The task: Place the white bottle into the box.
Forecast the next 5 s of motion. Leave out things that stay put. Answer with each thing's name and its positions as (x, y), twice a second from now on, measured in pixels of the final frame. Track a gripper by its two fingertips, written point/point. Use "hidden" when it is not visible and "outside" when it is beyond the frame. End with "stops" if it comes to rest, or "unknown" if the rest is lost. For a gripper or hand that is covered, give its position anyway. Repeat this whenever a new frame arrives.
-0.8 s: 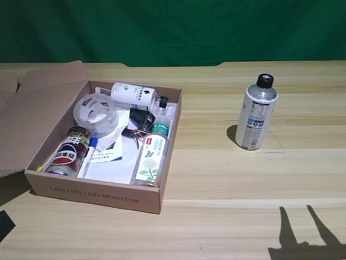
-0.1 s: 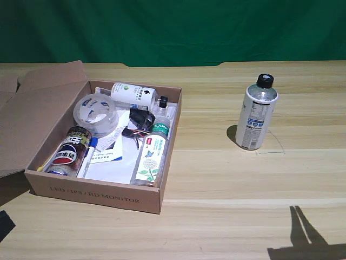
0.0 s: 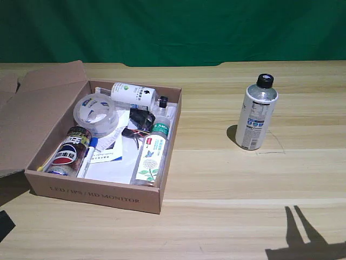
white bottle with black cap: (256, 114) (256, 114) (256, 114) (256, 114) (256, 114) (256, 114) (252, 108) (246, 101) (223, 78) (137, 114) (109, 135)
gripper: outside (344, 132)/outside (303, 112)/(343, 108) (256, 114)/(288, 108) (247, 96)/(279, 95) (245, 105)/(276, 105) (237, 111)/(266, 110) (237, 115)/(258, 112) (212, 90)/(232, 87) (108, 128)/(128, 116) (94, 149)/(118, 137)

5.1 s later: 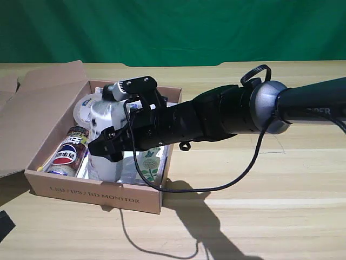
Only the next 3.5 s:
white bottle with black cap: (107, 137) (100, 146) (97, 150) stops
gripper: (92, 149)/(118, 137) (125, 78)/(143, 72) outside outside outside outside outside outside

